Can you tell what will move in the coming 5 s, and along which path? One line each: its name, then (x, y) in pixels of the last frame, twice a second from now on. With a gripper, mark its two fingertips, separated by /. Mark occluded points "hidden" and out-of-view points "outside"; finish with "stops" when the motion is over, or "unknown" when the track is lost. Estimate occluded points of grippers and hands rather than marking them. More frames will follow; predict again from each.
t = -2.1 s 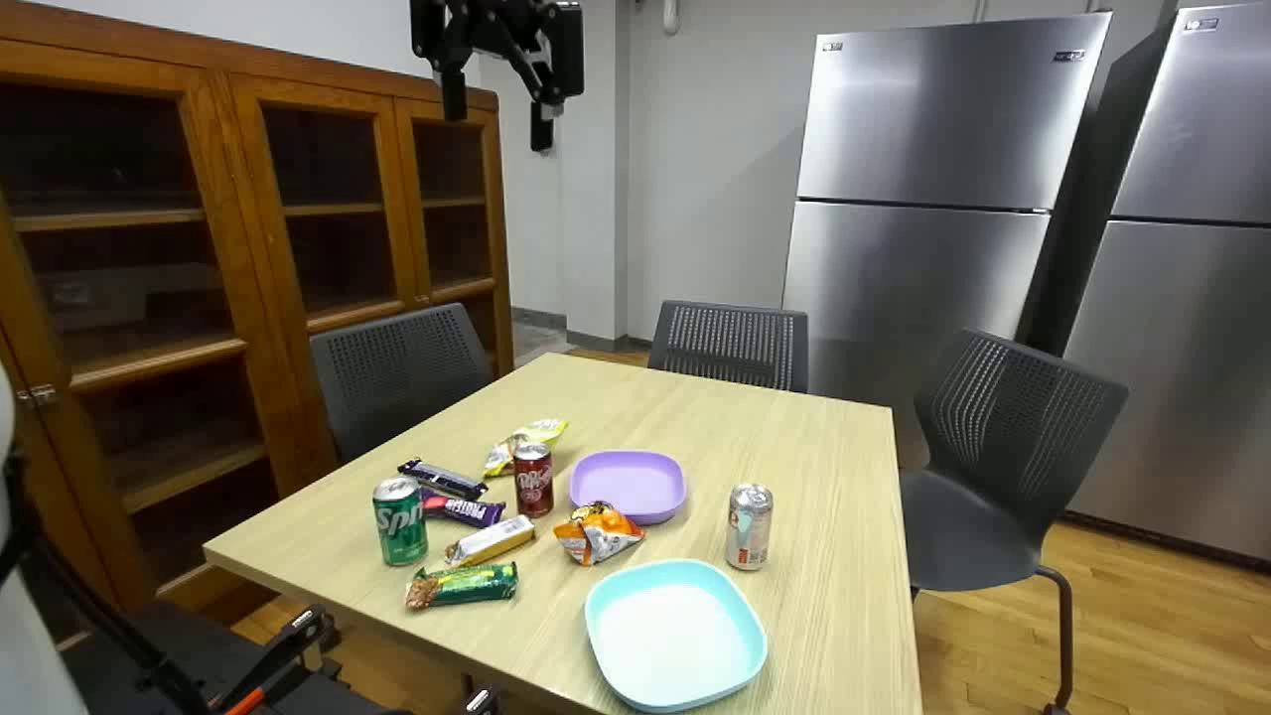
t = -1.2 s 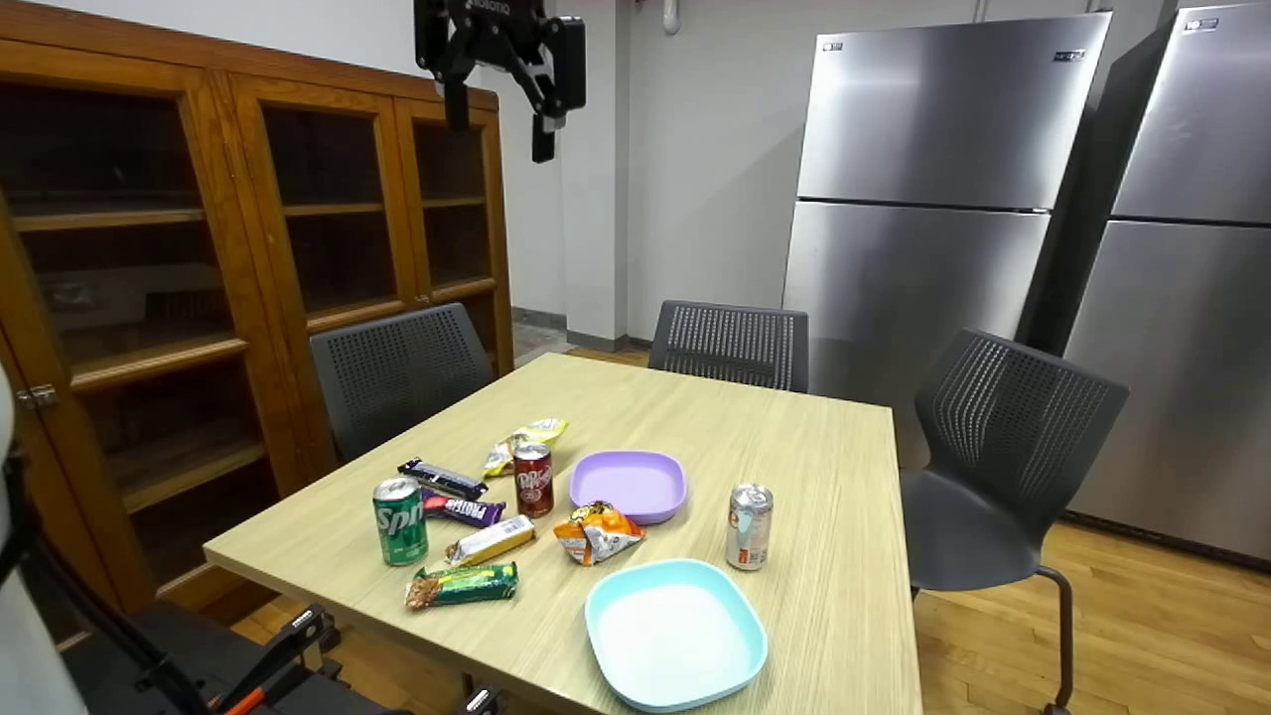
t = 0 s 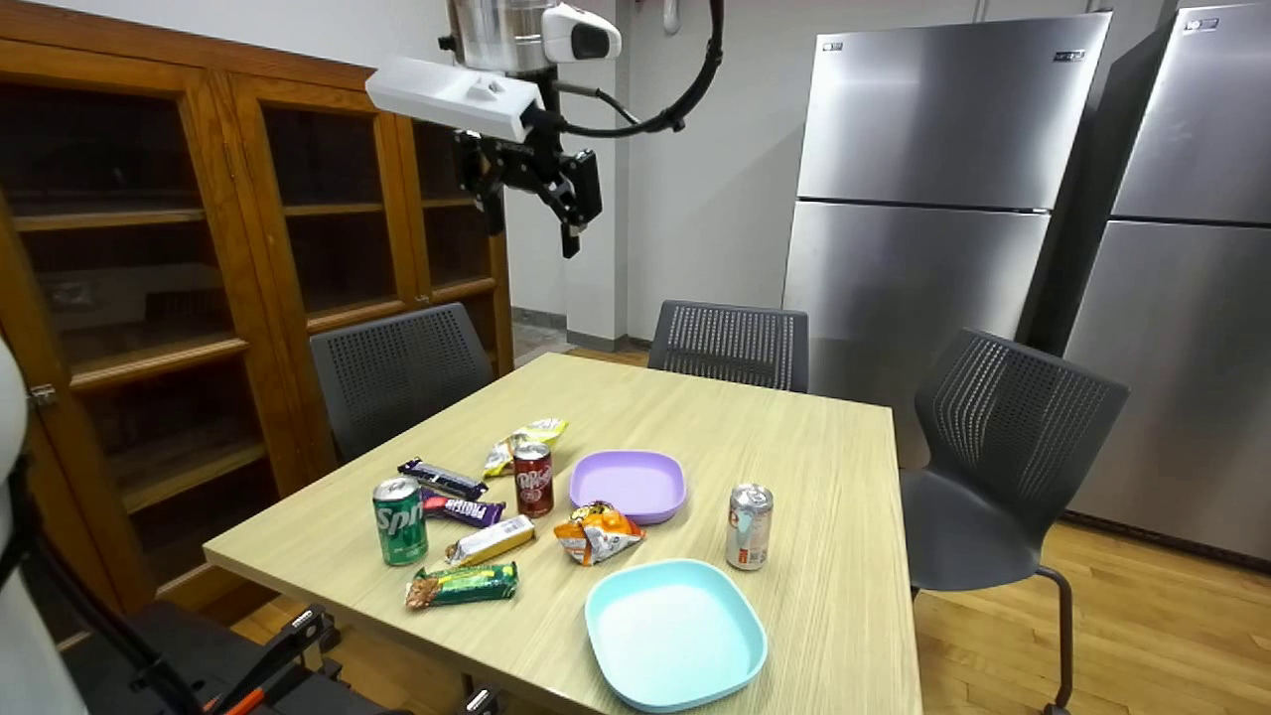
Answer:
gripper: (572, 253)/(500, 236) (555, 291)/(487, 278) (546, 333)/(480, 321) (542, 367)/(477, 355) (542, 369)/(477, 357) (544, 401)/(481, 388) (544, 421)/(485, 409) (543, 438)/(486, 428) (539, 459)/(485, 449) (543, 466)/(491, 456) (550, 472)/(501, 462)

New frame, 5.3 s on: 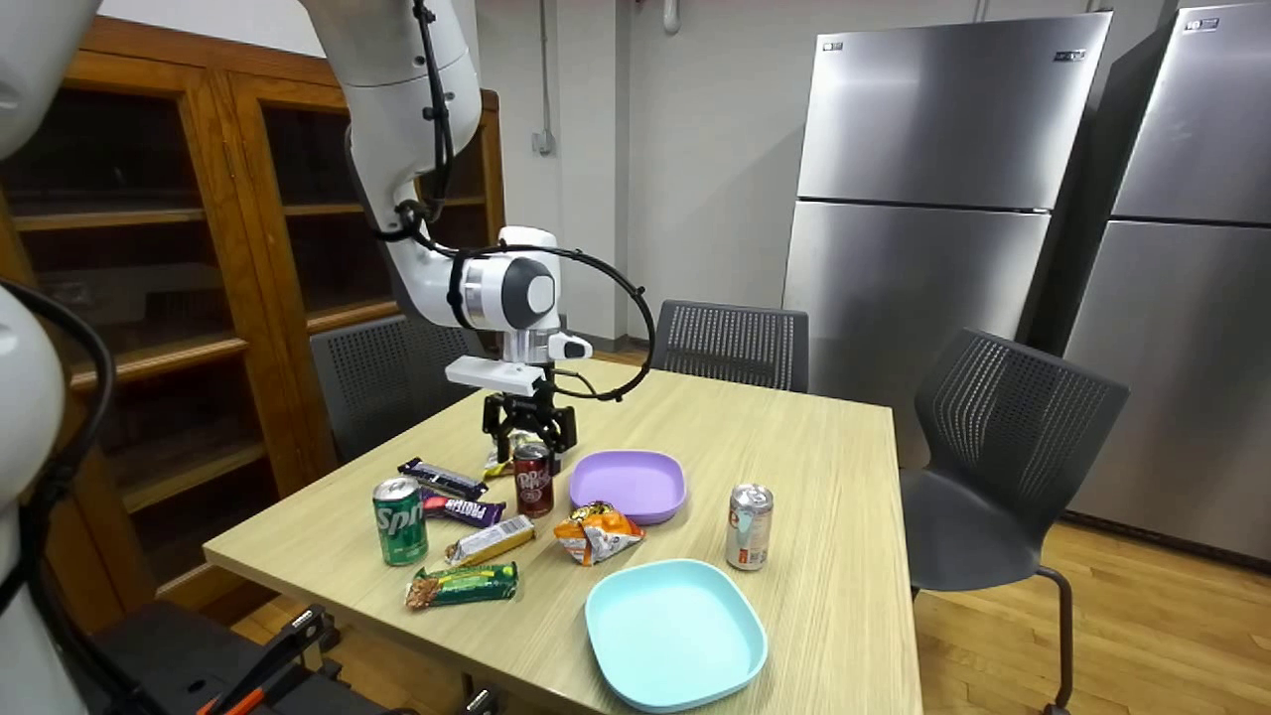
dark red Dr Pepper can: (532, 481) (529, 476) (527, 469) (539, 445) (564, 430) (576, 434) (587, 439) (596, 443) stops
gripper: (554, 473)/(505, 463) (546, 475)/(513, 468) (542, 464)/(511, 457) (554, 442)/(524, 435) (579, 424)/(550, 417) (598, 425)/(571, 417) (605, 438)/(580, 429) (607, 443)/(584, 433) (611, 444)/(586, 433) (618, 425)/(585, 410) (629, 406)/(596, 391)

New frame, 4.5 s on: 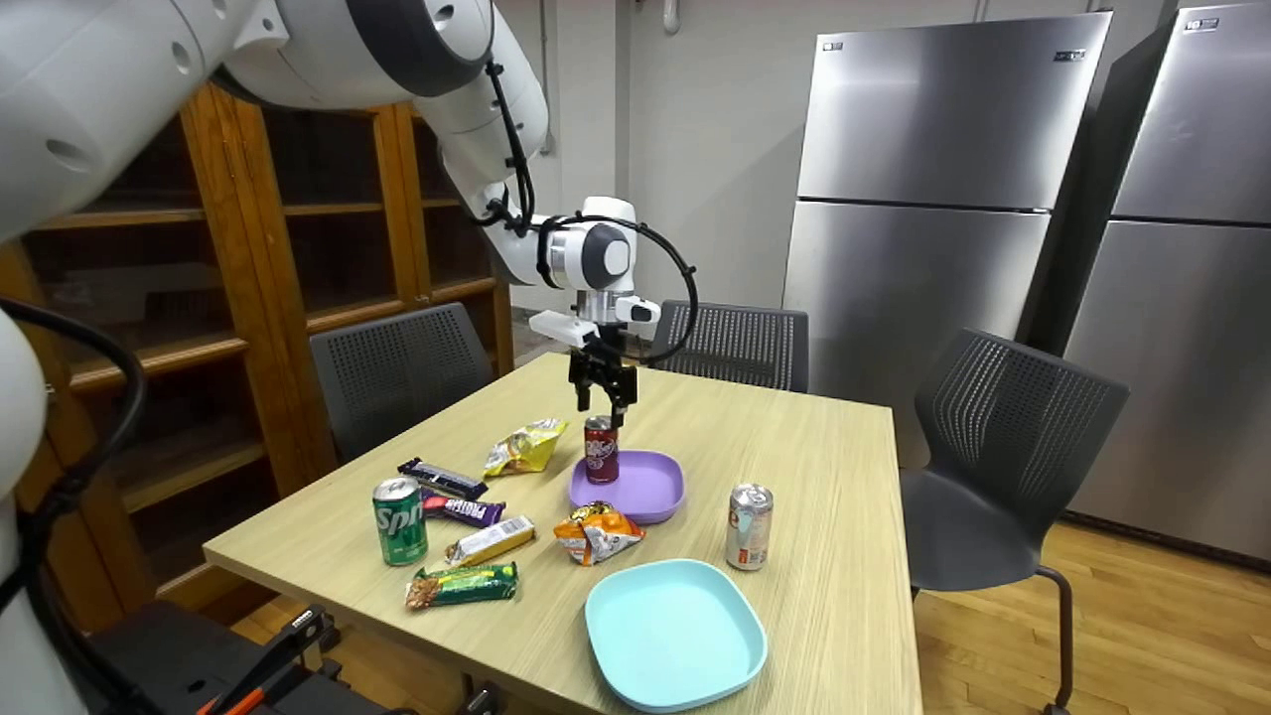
gripper: (618, 427)/(585, 412) (628, 406)/(594, 391) (657, 422)/(622, 404) (667, 434)/(632, 415) (668, 435)/(634, 416) (718, 445)/(683, 422) (764, 488)/(730, 460) (769, 518)/(742, 487) (771, 527)/(748, 495) (770, 532)/(747, 500) (764, 532)/(746, 507)

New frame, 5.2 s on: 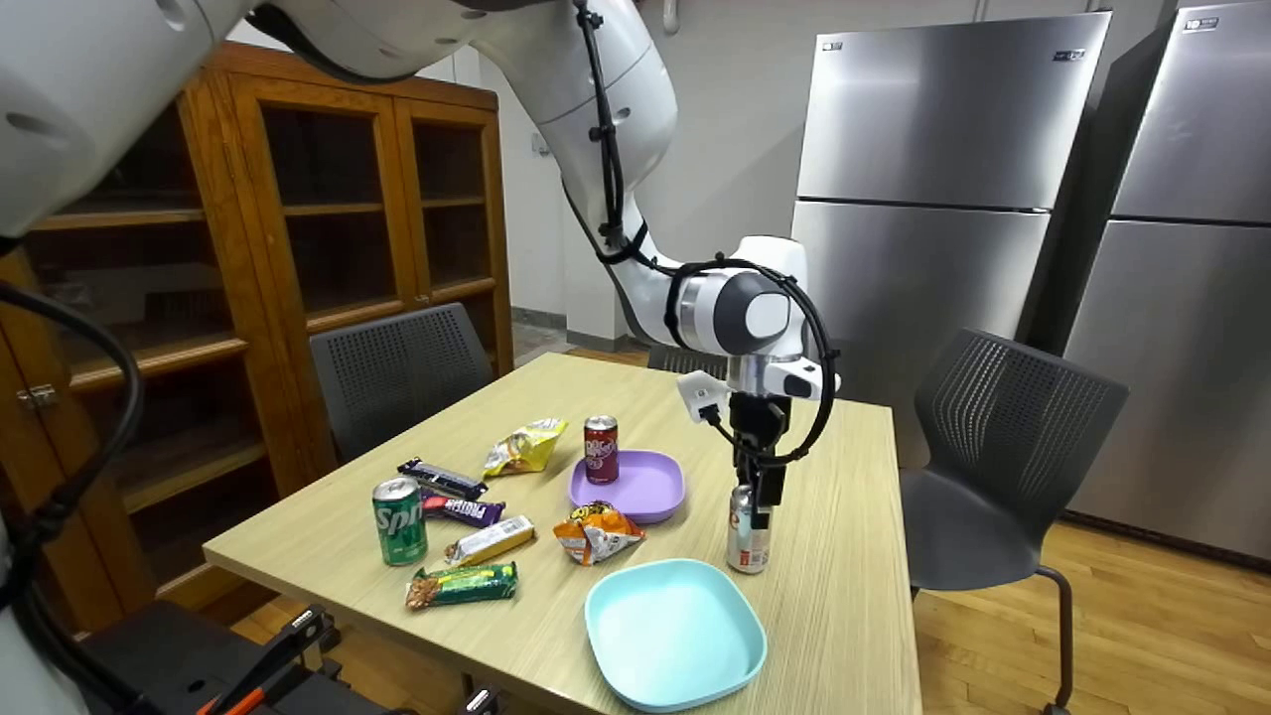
silver Diet Coke can: (749, 528) (731, 489) (707, 439) (686, 440) (665, 440) (651, 443) stops
gripper: (761, 530)/(746, 508) (744, 489)/(729, 468) (719, 441)/(704, 420) (676, 428)/(662, 409) (662, 436)/(647, 418) (663, 443)/(648, 426) (662, 446)/(646, 429) (669, 424)/(645, 399) (655, 374)/(625, 352) (599, 357)/(558, 338) (534, 369)/(481, 355)

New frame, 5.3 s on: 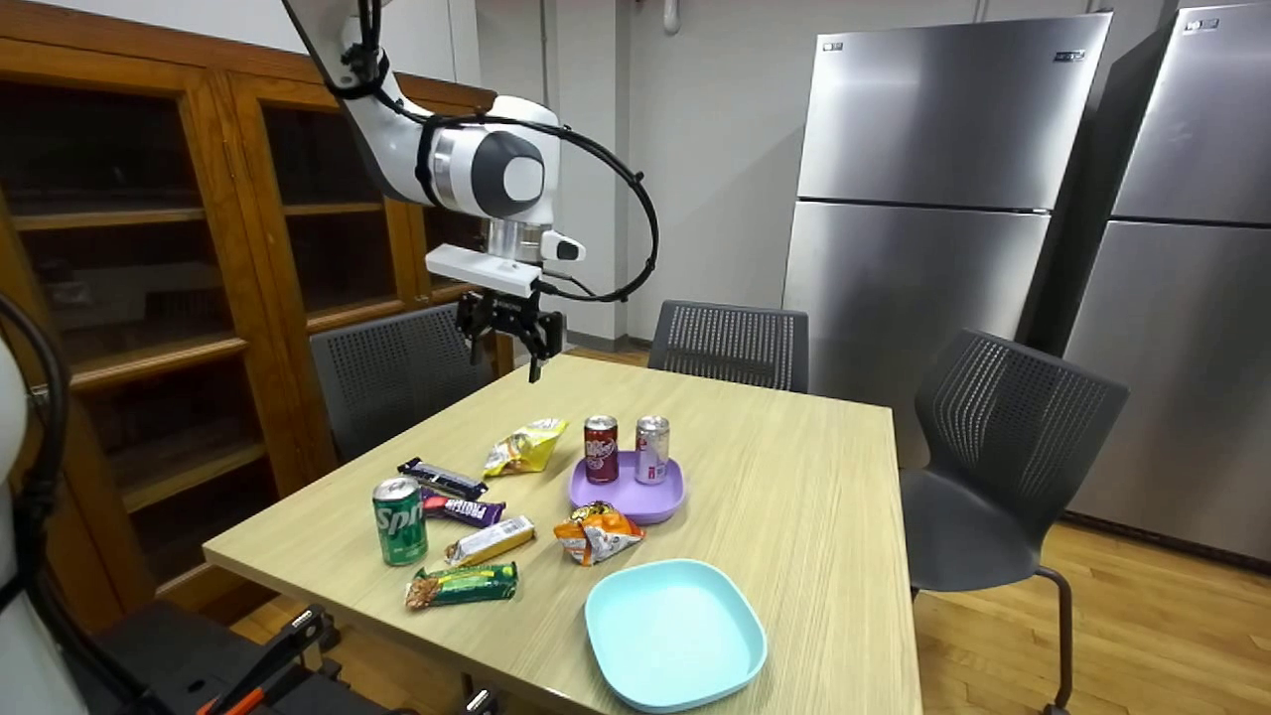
green Sprite can: (401, 522) (401, 522) (401, 522) (401, 522) (401, 522) (401, 522) (401, 522) (402, 515) (407, 494) (437, 441) (502, 417)
gripper: (534, 380)/(479, 366) (521, 384)/(465, 370) (475, 398)/(414, 391) (453, 421)/(388, 416) (446, 451)/(377, 452) (424, 483)/(352, 485) (433, 493)/(362, 502) (429, 507)/(371, 515) (426, 480)/(381, 487) (453, 429)/(408, 433) (525, 409)/(481, 411)

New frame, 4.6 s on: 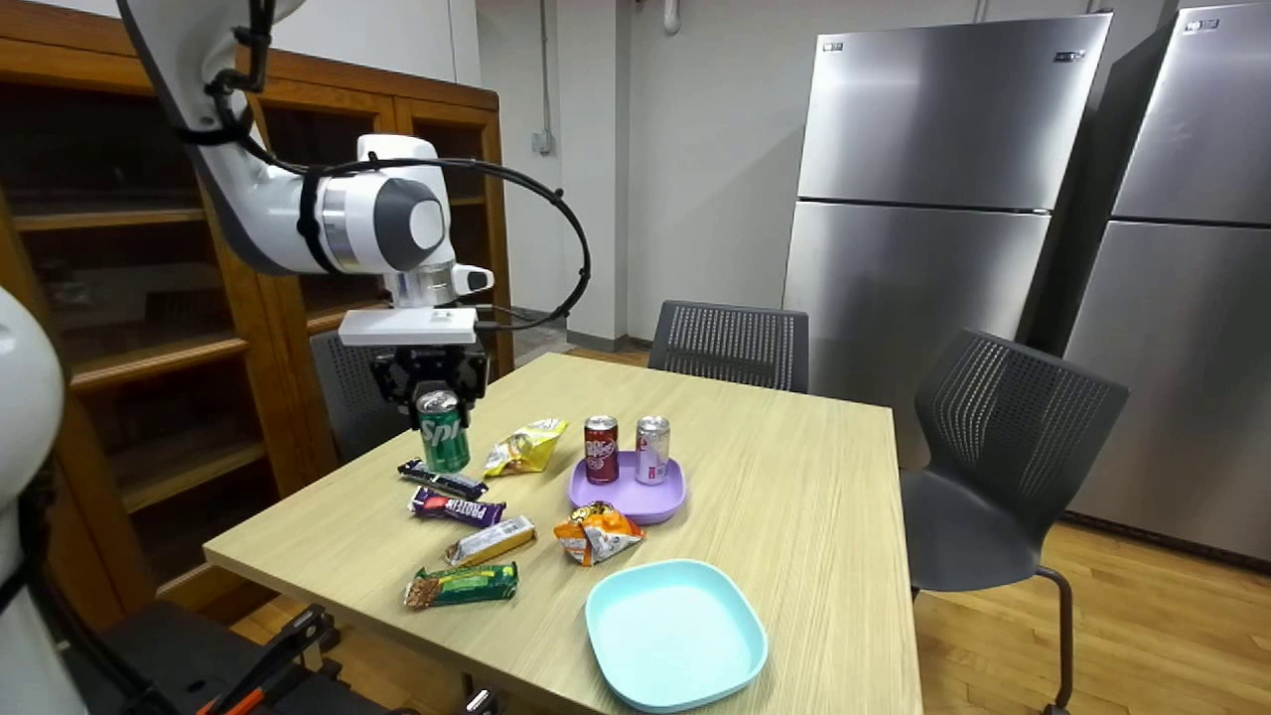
green Sprite can: (443, 431) (516, 415) (574, 409) (599, 424) (618, 442) (623, 458) (627, 469) stops
gripper: (465, 423)/(420, 427) (541, 407)/(496, 409) (595, 403)/(552, 404) (622, 419)/(582, 419) (637, 439)/(599, 439) (644, 453)/(606, 454) (646, 460)/(608, 460) (658, 434)/(602, 435) (639, 396)/(579, 394) (590, 384)/(527, 377) (526, 393)/(463, 386)

